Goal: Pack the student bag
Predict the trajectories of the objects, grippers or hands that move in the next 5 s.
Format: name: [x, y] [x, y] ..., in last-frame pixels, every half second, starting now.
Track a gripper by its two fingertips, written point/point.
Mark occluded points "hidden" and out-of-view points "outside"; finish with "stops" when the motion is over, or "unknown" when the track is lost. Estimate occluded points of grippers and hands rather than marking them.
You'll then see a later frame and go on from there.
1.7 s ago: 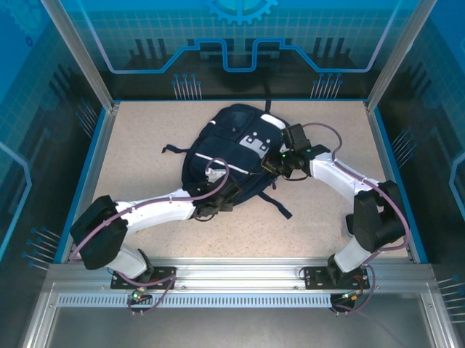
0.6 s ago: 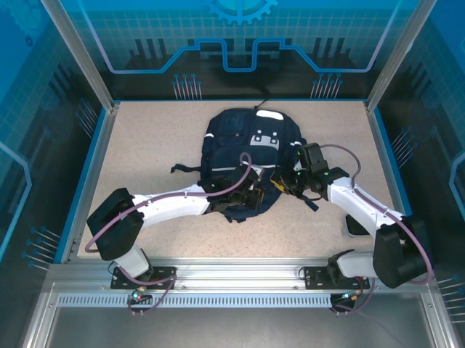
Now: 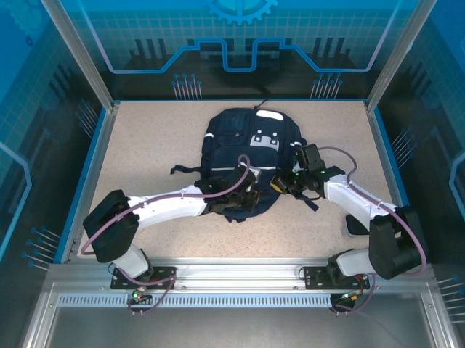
navy backpack with white stripe: [250, 161] [252, 162] [253, 162] [254, 162] [255, 162] [254, 160] [252, 156] [249, 154] [247, 152] stops
robot's left gripper: [254, 197]/[254, 197] [229, 196]/[229, 196] [224, 191]/[224, 191] [241, 194]/[241, 194] [242, 195]/[242, 195] [228, 189]/[228, 189] [217, 176]/[217, 176] [212, 168]/[213, 168] [202, 163]/[204, 163] [176, 163]/[199, 161] [171, 167]/[196, 164]
robot's right gripper: [273, 184]/[274, 184] [280, 183]/[280, 183] [283, 173]/[292, 181] [276, 169]/[284, 179] [271, 176]/[276, 183] [276, 173]/[276, 174] [268, 167]/[268, 167] [265, 161]/[266, 162] [250, 158]/[252, 160] [293, 159]/[313, 172] [345, 192]/[363, 211]

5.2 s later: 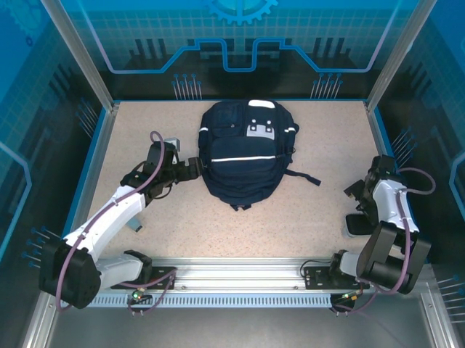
black pencil case with pale rim: [370, 225] [352, 213] [335, 205] [325, 203] [327, 206] [328, 208] [323, 208] [314, 206] [315, 207] [314, 204] [313, 200]
robot's left gripper: [172, 167]/[196, 164] [174, 168]/[198, 165] [177, 168]/[201, 165] [178, 168]/[202, 164] [180, 168]/[203, 165] [187, 169]/[210, 167] [189, 168]/[213, 166] [189, 168]/[213, 166] [196, 166]/[219, 168] [225, 167]/[240, 178] [235, 165]/[243, 178]
robot's right gripper: [352, 197]/[369, 217] [347, 197]/[363, 216] [305, 186]/[325, 197] [299, 180]/[314, 186] [294, 202]/[308, 205] [314, 201]/[340, 210] [313, 201]/[337, 212] [302, 208]/[327, 216] [302, 211]/[324, 216] [305, 207]/[322, 212] [301, 202]/[318, 207]

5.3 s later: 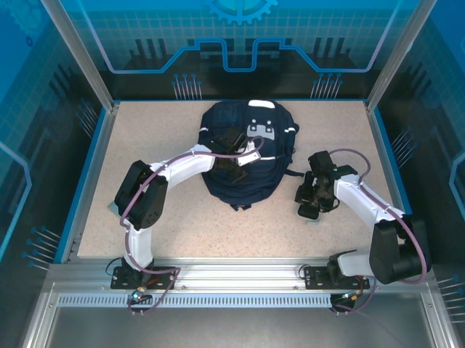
black pencil case with pale rim: [312, 197] [300, 187] [288, 177] [274, 163] [254, 161] [261, 161] [266, 157] [267, 152] hidden hidden hidden
robot's left gripper: [236, 165]/[241, 175] [241, 163]/[241, 164] [245, 143]/[245, 144] [245, 143]/[245, 143] [248, 146]/[248, 146] [250, 149]/[250, 150] [250, 150]/[250, 150] [251, 150]/[251, 151] [251, 150]/[251, 150] [253, 152]/[254, 152] [238, 150]/[255, 152]
robot's right gripper: [300, 201]/[316, 206] [300, 197]/[316, 202] [278, 185]/[293, 187] [261, 171]/[276, 174] [263, 165]/[284, 168] [260, 187]/[270, 190] [259, 182]/[265, 185] [264, 165]/[269, 168] [260, 143]/[262, 145] [267, 159]/[272, 164] [281, 182]/[298, 190]

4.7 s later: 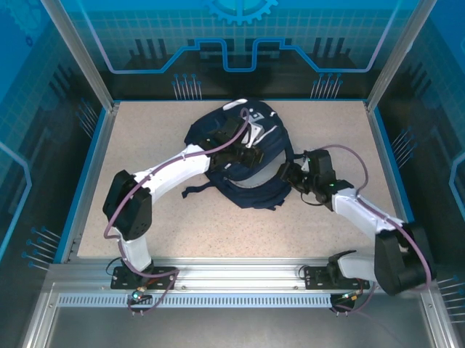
navy backpack with white stripe: [241, 152] [243, 152] [243, 152] [243, 152] [244, 151] [246, 150] [247, 150] [249, 149] stops
robot's left gripper: [254, 154]/[259, 156] [213, 159]/[229, 155] [210, 172]/[215, 167] [217, 170]/[220, 165] [220, 165]/[221, 164] [226, 157]/[227, 157] [228, 159]/[228, 159] [230, 159]/[231, 159] stops
robot's right gripper: [279, 171]/[288, 177] [267, 177]/[289, 184] [246, 179]/[268, 181] [246, 178]/[268, 181] [246, 181]/[268, 183] [230, 186]/[244, 186] [232, 177]/[243, 179] [237, 175]/[247, 178] [242, 176]/[249, 178] [247, 177]/[251, 178] [260, 181]/[263, 181]

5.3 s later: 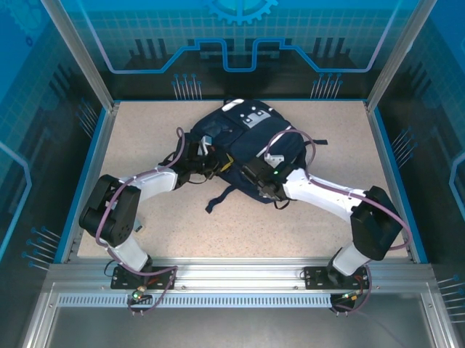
robot's left gripper: [231, 161]/[231, 161] [228, 160]/[228, 160] [224, 160]/[224, 160] [222, 157]/[222, 157] [220, 156]/[220, 155] [212, 164]/[218, 157] [228, 175]/[230, 171] [232, 171]/[232, 170] [232, 164]/[232, 164] stops
robot's right gripper: [273, 186]/[279, 186] [254, 183]/[268, 180] [257, 183]/[265, 180] [251, 184]/[261, 181] [255, 181]/[255, 181] [253, 178]/[254, 178] [251, 176]/[253, 176] [249, 176]/[253, 176] [246, 177]/[258, 174] [244, 175]/[253, 173] [246, 180]/[250, 178]

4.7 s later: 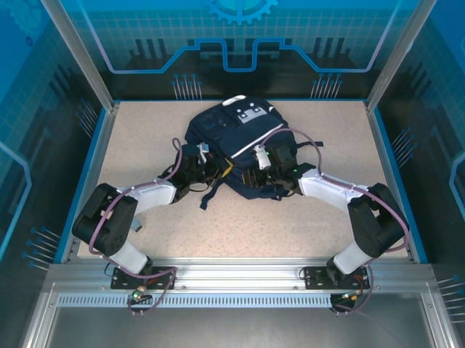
navy backpack with white stripe: [243, 146] [243, 146] [243, 146] [242, 146] [239, 147] [235, 148] [231, 149] [227, 149] [224, 149] [222, 150] [219, 156]
robot's left gripper: [231, 165]/[231, 165] [231, 166]/[231, 165] [233, 164]/[233, 164] [221, 169]/[226, 161] [220, 173]/[223, 167] [215, 169]/[215, 168] [192, 171]/[198, 161] [192, 173]/[197, 162] [198, 170]/[199, 168] [198, 173]/[198, 172] [197, 180]/[197, 179]
robot's right gripper: [245, 177]/[252, 175] [248, 179]/[248, 179] [259, 178]/[259, 178] [243, 178]/[244, 178] [229, 179]/[230, 179] [254, 176]/[254, 176] [239, 174]/[240, 174] [215, 179]/[215, 179] [220, 182]/[220, 181] [249, 168]/[250, 167] [258, 158]/[258, 158]

